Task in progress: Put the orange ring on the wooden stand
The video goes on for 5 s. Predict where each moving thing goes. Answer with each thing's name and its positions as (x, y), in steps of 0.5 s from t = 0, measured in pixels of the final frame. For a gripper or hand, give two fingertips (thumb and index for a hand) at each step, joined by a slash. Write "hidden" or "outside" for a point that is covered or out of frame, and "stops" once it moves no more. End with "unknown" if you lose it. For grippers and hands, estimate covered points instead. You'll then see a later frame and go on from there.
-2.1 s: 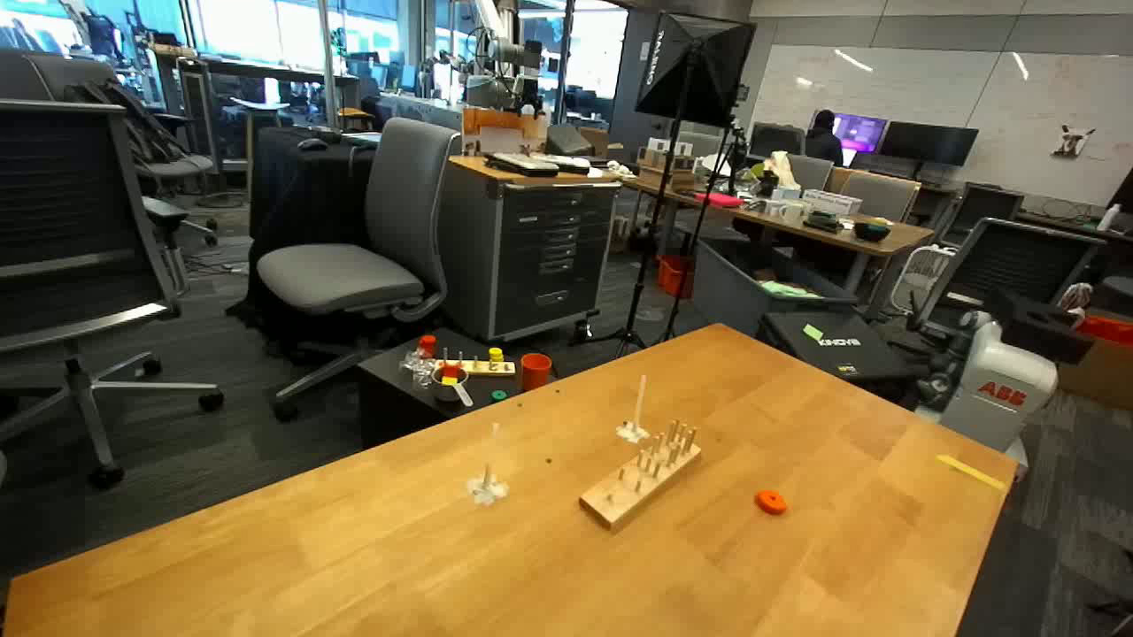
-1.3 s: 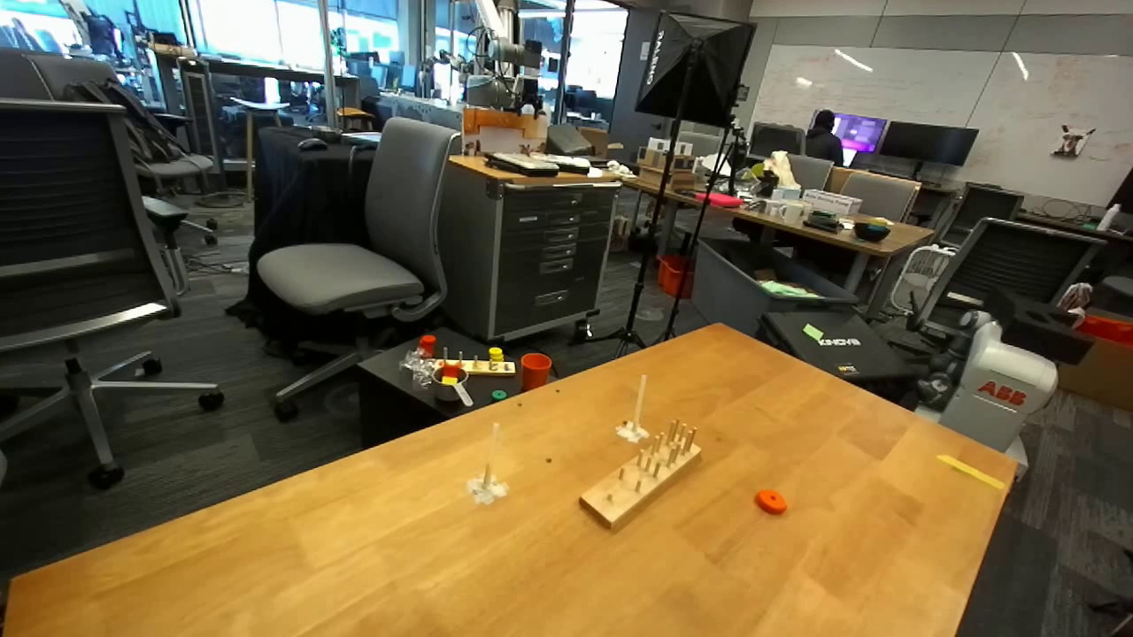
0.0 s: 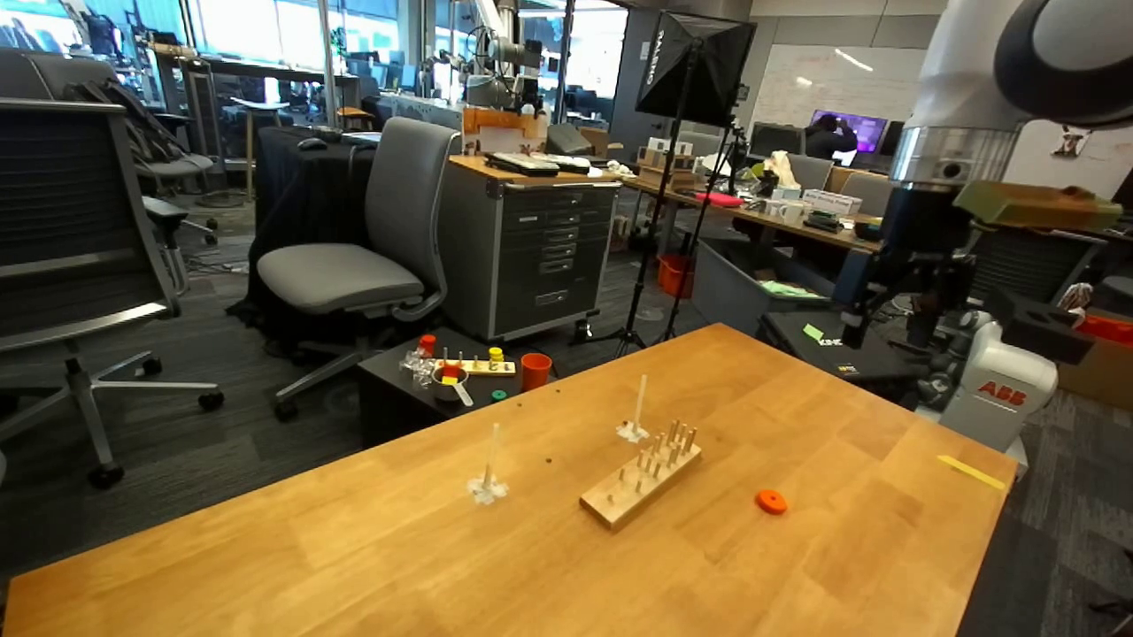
gripper: (915, 343)/(854, 346) (902, 356)/(841, 359) (871, 417)/(811, 424) (838, 451)/(780, 460) (804, 471)/(748, 483) (794, 489)/(736, 498) (795, 489)/(736, 496) (799, 497)/(741, 504) (800, 500)/(741, 506) (805, 500)/(745, 504) (797, 503)/(763, 504)

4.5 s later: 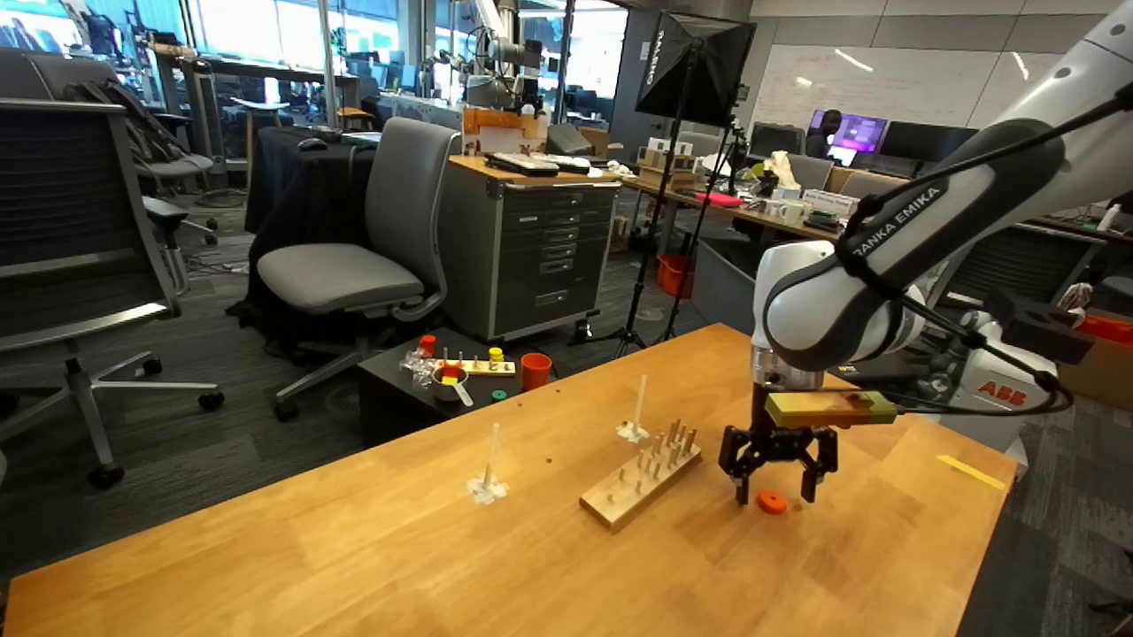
orange ring: (770, 503) (768, 492) (766, 482) (762, 471) (723, 449) (684, 428) (660, 435) (638, 444) (618, 452) (619, 459) (620, 465)
human hand: outside outside outside outside outside (1128, 441)/(1115, 453) (1119, 447)/(1103, 460) (1111, 454)/(1091, 468) (1104, 461)/(1081, 475) (1109, 467)/(1086, 481) (1115, 472)/(1092, 487)
gripper: (806, 500)/(746, 503) (797, 503)/(765, 503) (797, 496)/(769, 494) (778, 473)/(751, 470) (741, 450)/(714, 447) (698, 428)/(670, 426) (669, 426)/(642, 425) (640, 440)/(613, 439) (631, 452)/(604, 452) (633, 463)/(606, 464) (634, 463)/(607, 464)

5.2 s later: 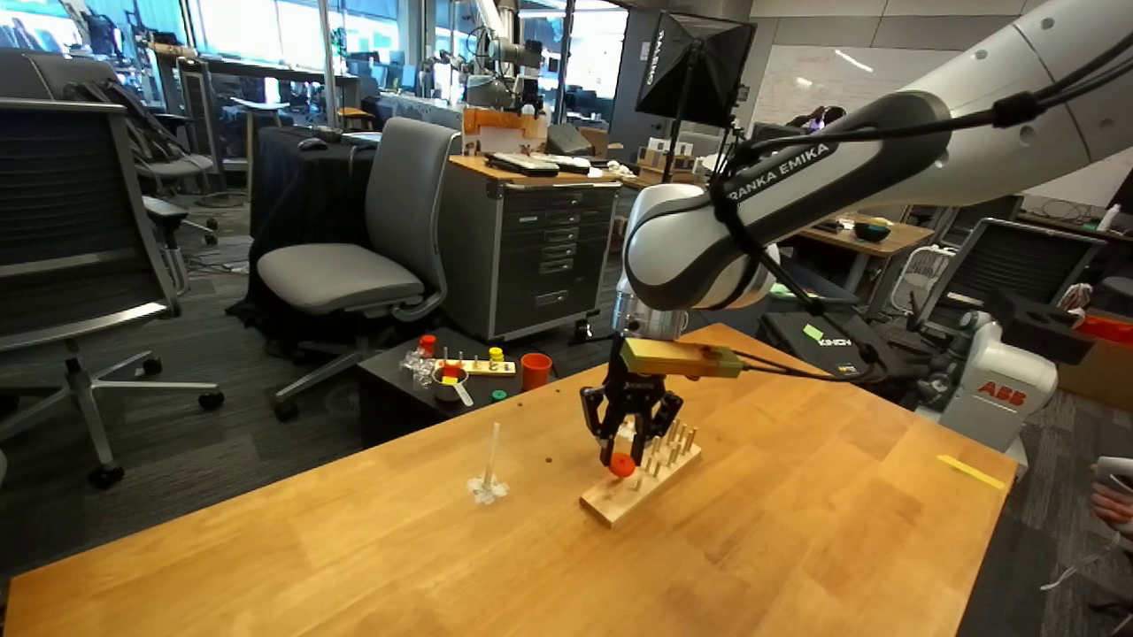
human hand: (1115, 472)/(1092, 487) (1110, 476)/(1088, 492) (1106, 476)/(1083, 490) (1100, 471)/(1078, 485) (1104, 477)/(1081, 491) (1111, 483)/(1088, 499) (1108, 488)/(1085, 504) (1105, 492)/(1082, 508) outside outside outside
gripper: (635, 463)/(609, 464) (640, 461)/(614, 462) (640, 462)/(614, 462) (635, 462)/(609, 463) (632, 462)/(606, 462) (636, 462)/(610, 462) (640, 462)/(614, 462) (638, 474)/(611, 474) (636, 480)/(609, 481) (641, 445)/(583, 445) (629, 319)/(567, 317)

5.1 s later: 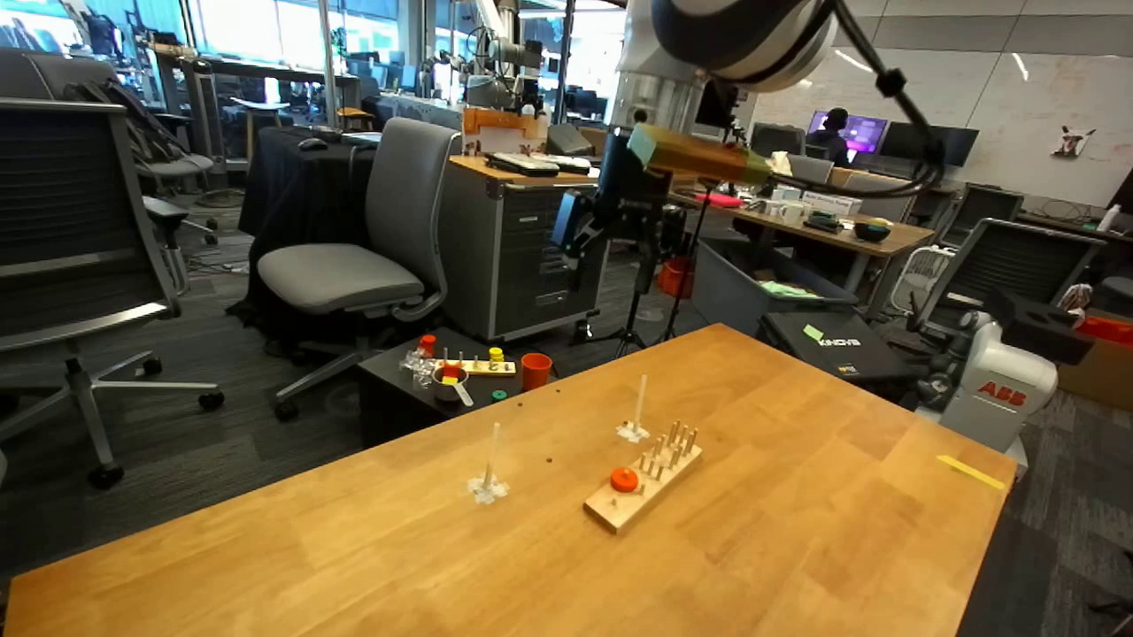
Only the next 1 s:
gripper: (640, 292)/(577, 290) (707, 216)/(642, 217) (731, 208)/(666, 209)

